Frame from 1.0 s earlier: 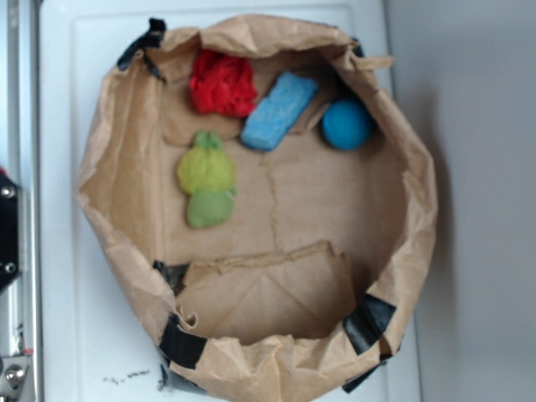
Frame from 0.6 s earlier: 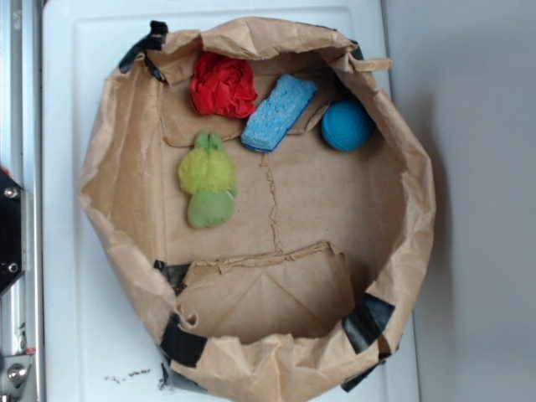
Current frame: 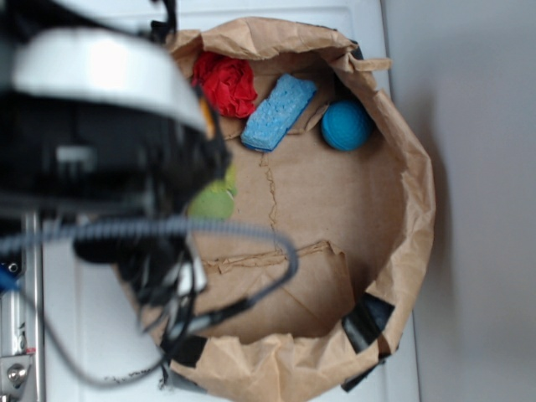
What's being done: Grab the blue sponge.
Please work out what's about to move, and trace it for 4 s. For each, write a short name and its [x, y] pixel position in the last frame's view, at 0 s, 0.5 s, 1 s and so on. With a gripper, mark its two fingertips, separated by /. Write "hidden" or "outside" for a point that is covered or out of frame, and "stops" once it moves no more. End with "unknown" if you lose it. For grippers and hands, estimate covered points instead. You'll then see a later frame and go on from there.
black robot gripper: [159, 159]/[186, 243] [180, 132]/[205, 217] [219, 119]/[242, 193] [258, 107]/[279, 168] [261, 99]/[283, 157] [271, 88]/[291, 143] [279, 90]/[300, 141] [274, 96]/[298, 140] [266, 96]/[291, 138]

